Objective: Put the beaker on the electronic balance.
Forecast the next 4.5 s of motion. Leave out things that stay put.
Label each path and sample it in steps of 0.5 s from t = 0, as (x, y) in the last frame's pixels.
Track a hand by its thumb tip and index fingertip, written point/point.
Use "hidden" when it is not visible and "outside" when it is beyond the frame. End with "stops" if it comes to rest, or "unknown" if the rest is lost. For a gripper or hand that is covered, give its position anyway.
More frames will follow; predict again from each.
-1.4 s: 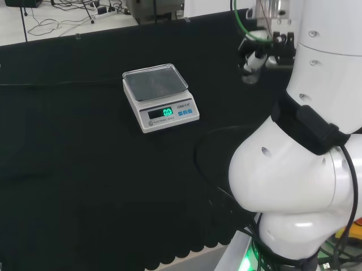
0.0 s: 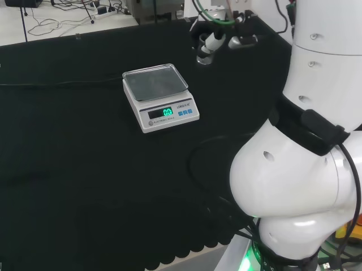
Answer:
clear glass beaker: (206, 51) (190, 57) (173, 63) (161, 69) (157, 74) (156, 76) (156, 78) stops
five-fingered robot hand: (202, 55)/(196, 45) (186, 61)/(179, 51) (170, 67)/(162, 58) (158, 73)/(150, 64) (154, 77)/(146, 70) (152, 79)/(144, 72) (152, 82)/(134, 70) (151, 80)/(132, 62) (153, 57)/(135, 38) (169, 35)/(155, 23)

